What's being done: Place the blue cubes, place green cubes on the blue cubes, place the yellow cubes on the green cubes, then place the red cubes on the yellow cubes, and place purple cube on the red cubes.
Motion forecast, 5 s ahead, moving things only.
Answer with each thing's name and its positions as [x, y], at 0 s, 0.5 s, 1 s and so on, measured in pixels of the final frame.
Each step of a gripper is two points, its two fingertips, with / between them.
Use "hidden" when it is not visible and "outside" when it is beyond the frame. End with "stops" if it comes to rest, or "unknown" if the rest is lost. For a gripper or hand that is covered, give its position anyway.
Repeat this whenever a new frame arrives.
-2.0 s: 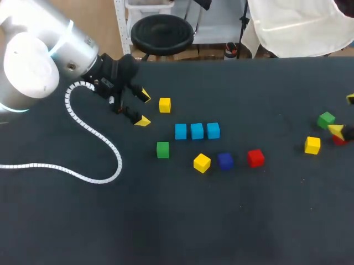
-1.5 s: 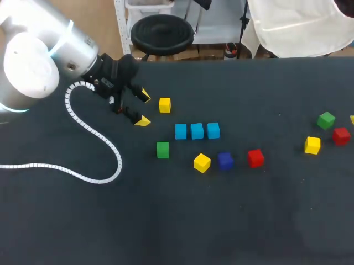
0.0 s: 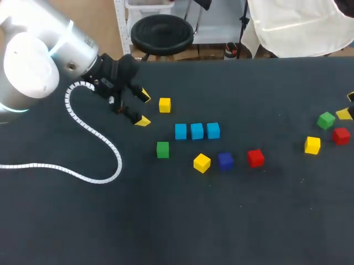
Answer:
green cube: [326, 120] [326, 120] [326, 120] [325, 120] [324, 119] [322, 119] [299, 117] [284, 115] [271, 113] [251, 112] [233, 110]
robot's right gripper: [340, 116]/[350, 99] [330, 127]/[340, 113] [329, 133]/[340, 117] [329, 131]/[339, 117] [325, 130]/[334, 115] [323, 123]/[326, 117] [301, 120]/[300, 113] [285, 118]/[282, 111] [276, 120]/[274, 113] [261, 110]/[258, 102] [232, 115]/[229, 107]

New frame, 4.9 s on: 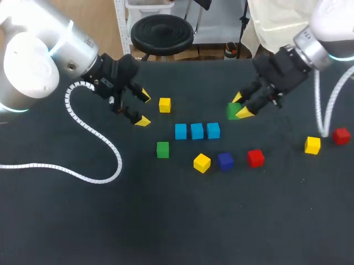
green cube: [234, 111] [227, 108] [220, 113] [210, 122] [207, 123] stops
robot's right gripper: [237, 115]/[234, 107] [231, 112]/[227, 104] [224, 116]/[220, 109] [213, 126]/[210, 119] [208, 127]/[205, 120] stops

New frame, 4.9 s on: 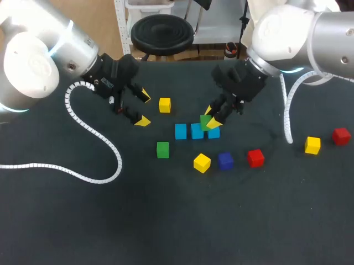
robot's right gripper: [209, 126]/[207, 119] [208, 125]/[206, 118] [209, 127]/[207, 120] [209, 127]/[207, 120] [209, 127]/[207, 120] [209, 128]/[206, 118] [216, 128]/[211, 108] [213, 130]/[208, 111] [210, 123]/[208, 116] [210, 124]/[207, 117] [211, 125]/[208, 118]

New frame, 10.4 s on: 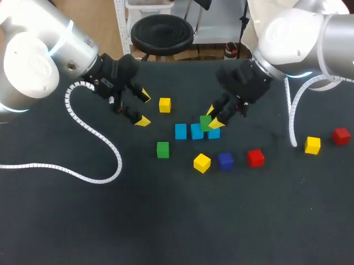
robot's left gripper: [148, 101]/[147, 122] [148, 101]/[147, 122] [148, 101]/[147, 122] [148, 101]/[147, 122] [148, 101]/[147, 122] [143, 103]/[141, 126] [145, 122]/[143, 148] [146, 132]/[146, 157] [157, 138]/[154, 166] [161, 137]/[159, 162] [161, 139]/[161, 163]
robot's right gripper: [211, 126]/[209, 119] [211, 127]/[209, 118] [213, 130]/[208, 109] [227, 130]/[221, 107] [228, 125]/[222, 101] stops

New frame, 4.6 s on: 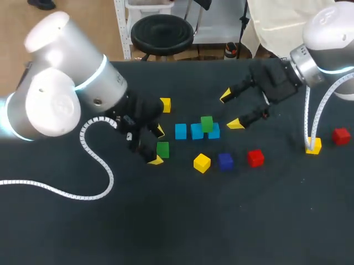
green cube: [163, 150] [163, 150] [162, 149] [162, 149] [162, 149] [161, 147] [161, 146] [163, 144] [163, 144] [169, 138] [180, 132]
robot's left gripper: [161, 137]/[160, 161] [162, 139]/[162, 163] [163, 145]/[163, 153] [162, 142]/[163, 157] [158, 135]/[161, 159] [159, 138]/[161, 158] [160, 141]/[161, 150] [162, 139]/[163, 147] [162, 139]/[163, 147] [170, 133]/[170, 142] [179, 127]/[179, 136]

